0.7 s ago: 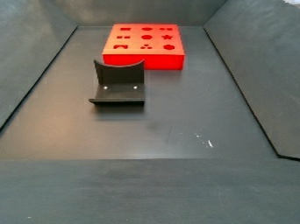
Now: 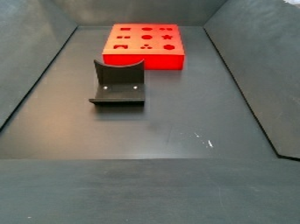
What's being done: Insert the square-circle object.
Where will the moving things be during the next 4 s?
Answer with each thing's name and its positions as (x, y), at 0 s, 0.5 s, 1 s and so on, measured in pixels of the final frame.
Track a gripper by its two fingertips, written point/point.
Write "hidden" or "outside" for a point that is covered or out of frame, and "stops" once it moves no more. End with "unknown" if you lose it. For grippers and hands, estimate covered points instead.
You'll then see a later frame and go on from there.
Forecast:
blue square-circle peg: hidden hidden hidden (163, 4) (167, 4) (165, 6) (166, 8) (167, 11) (167, 12)
robot gripper: outside outside outside outside outside (167, 1)/(166, 0) (167, 4)/(166, 2) (168, 8)/(167, 6) (167, 9)/(167, 7)

